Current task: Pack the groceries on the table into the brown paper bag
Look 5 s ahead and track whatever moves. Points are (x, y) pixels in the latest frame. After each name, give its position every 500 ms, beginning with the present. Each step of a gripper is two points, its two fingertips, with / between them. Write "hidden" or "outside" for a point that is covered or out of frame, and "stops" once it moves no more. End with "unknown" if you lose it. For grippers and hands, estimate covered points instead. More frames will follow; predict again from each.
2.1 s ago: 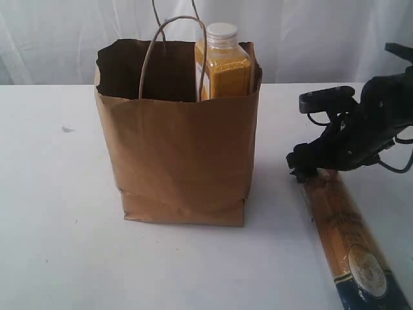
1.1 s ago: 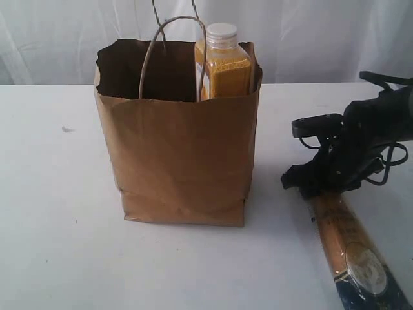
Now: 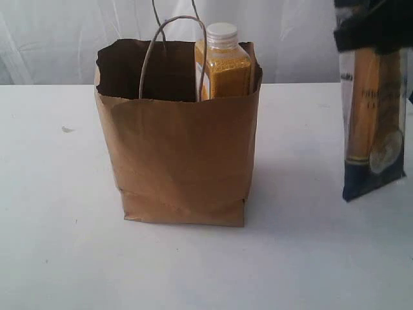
spaghetti packet: (373, 98) (345, 27) hidden (147, 24) (133, 46) (149, 64) (161, 67) (160, 59) (151, 44) (137, 45) (137, 74)
robot's right gripper: (346, 24)/(375, 12) outside outside outside outside outside outside outside outside outside (102, 30)/(124, 19)

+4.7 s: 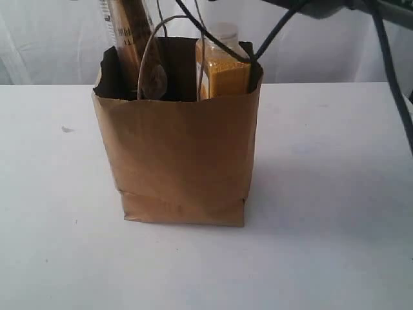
spaghetti packet: (137, 49) (137, 87) (137, 97) (133, 100) (127, 103) stops
robot's right gripper: outside (107, 33)/(129, 23) (120, 52)/(143, 43) (120, 73)/(160, 56) (119, 68)/(160, 51) (113, 33)/(158, 17) outside outside outside (334, 62)/(335, 62) (410, 120)/(410, 120)

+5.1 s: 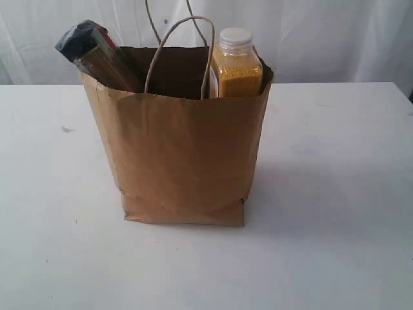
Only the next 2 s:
robot's right gripper: outside (382, 128)/(382, 128) outside (405, 252)/(406, 252) (405, 254)/(405, 254)

